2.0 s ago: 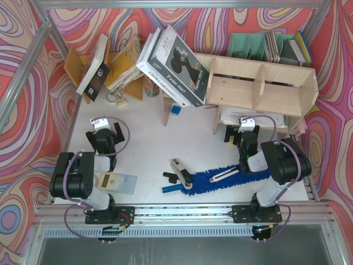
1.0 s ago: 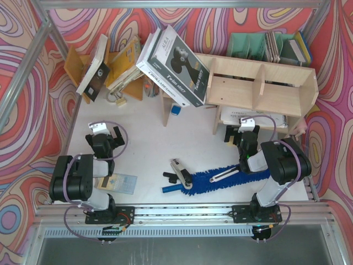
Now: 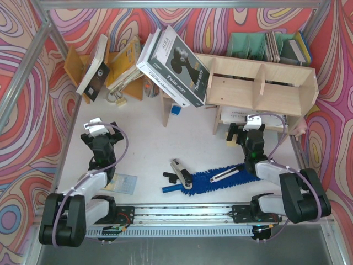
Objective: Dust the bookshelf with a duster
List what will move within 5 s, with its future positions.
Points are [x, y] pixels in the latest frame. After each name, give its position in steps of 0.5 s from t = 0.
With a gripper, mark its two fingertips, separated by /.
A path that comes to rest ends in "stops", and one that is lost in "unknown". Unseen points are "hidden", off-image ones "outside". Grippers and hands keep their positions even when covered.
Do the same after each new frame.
robot's left gripper: [95, 133]/[113, 126] [95, 130]/[114, 122] [88, 128]/[103, 114] [91, 126]/[108, 113] [109, 152]/[128, 141] [107, 152]/[127, 145] stops
robot's right gripper: [231, 127]/[249, 128] [226, 132]/[245, 132] [223, 129]/[241, 130] [214, 133]/[232, 134] [186, 161]/[204, 154] [173, 180]/[190, 172] [176, 179]/[193, 174] [180, 176]/[195, 173] [181, 178]/[191, 175] [182, 178]/[188, 176] [182, 177]/[188, 176]

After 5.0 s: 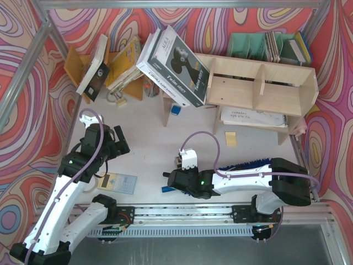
grey and black stapler: [181, 172] [183, 170] [183, 166] [183, 160] [182, 155] hidden hidden [183, 155] stops
robot's right gripper: [182, 177]/[188, 176] [183, 174]/[188, 173] [183, 170]/[189, 169] [183, 164]/[188, 163] [182, 158]/[187, 158] [181, 158]/[187, 157] [178, 154]/[192, 156] [205, 165]/[218, 173] [220, 172]/[230, 179] stops

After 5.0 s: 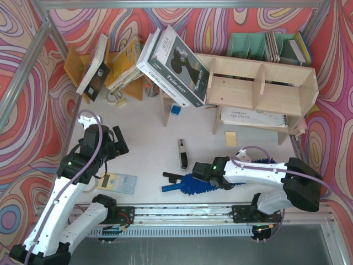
robot's right gripper: [221, 173]/[227, 180] [221, 173]/[226, 179] [222, 175]/[225, 179] [224, 172]/[226, 175] [223, 167]/[225, 169] [217, 161]/[219, 164] [206, 152]/[208, 154] [202, 153]/[204, 155] [199, 152]/[203, 157] [202, 152]/[211, 163] [216, 157]/[226, 175]

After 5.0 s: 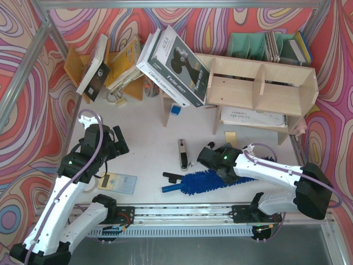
blue fluffy duster: [223, 177] [223, 177] [223, 176] [223, 174] [224, 171] [229, 164] [231, 151] [234, 143] [235, 137] [235, 131] [237, 125]
robot's left gripper: [104, 152]/[125, 145] [104, 152]/[125, 145] [104, 152]/[124, 145] [104, 152]/[124, 145] [108, 152]/[128, 146] [128, 149]/[148, 148] [150, 148]/[168, 156] [166, 149]/[181, 163] [175, 154]/[189, 169] [178, 156]/[191, 170] [181, 158]/[190, 167]
robot's right gripper: [216, 158]/[227, 175] [221, 166]/[232, 183] [221, 171]/[228, 182] [225, 174]/[227, 177] [227, 171]/[227, 172] [232, 164]/[233, 166] [234, 151]/[234, 153] [235, 143]/[236, 145] [234, 137]/[234, 138] [234, 131]/[235, 132] [234, 125]/[235, 126]

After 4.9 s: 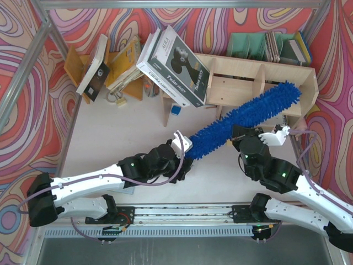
blue fluffy duster: [238, 125] [236, 120] [230, 116] [228, 106] [213, 87] [202, 72] [219, 88] [235, 98] [240, 100] [241, 106] [242, 112]
robot's left gripper: [180, 157]/[190, 167] [186, 163]/[190, 168] [185, 159]/[189, 163] [182, 155]/[186, 159] [173, 146]/[178, 150] [164, 135]/[170, 138] [179, 147]/[184, 150] [187, 155]/[191, 160] [188, 154]/[193, 160] [186, 153]/[194, 163] [191, 158]/[197, 165]
robot's right gripper: [234, 126]/[235, 127] [233, 122]/[234, 123] [234, 115]/[240, 124] [230, 111]/[241, 120] [218, 112]/[232, 116] [217, 130]/[235, 130] [199, 115]/[215, 112] [202, 112]/[212, 114] [209, 114]/[211, 115] [210, 117]/[213, 118] [212, 120]/[215, 122]

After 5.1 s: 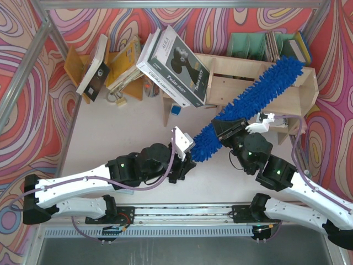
blue fluffy duster: [242, 114] [235, 112] [217, 91] [187, 65] [174, 64] [179, 79] [187, 84] [186, 87] [193, 97] [182, 88] [176, 81]
robot's left gripper: [193, 160]/[196, 164] [190, 159]/[194, 164] [178, 149]/[182, 153] [165, 133]/[171, 135] [161, 129]/[167, 130] [166, 138]/[173, 139] [168, 140]/[175, 142] [166, 140]/[173, 141] [174, 148]/[180, 149] [168, 143]/[175, 144] [168, 140]/[174, 141]
robot's right gripper: [213, 120]/[215, 122] [211, 117]/[218, 124] [217, 111]/[232, 117] [210, 128]/[232, 125] [207, 137]/[227, 133] [207, 137]/[227, 133] [212, 117]/[235, 116] [220, 123]/[244, 118] [228, 119]/[253, 116] [230, 119]/[255, 116] [233, 119]/[259, 116]

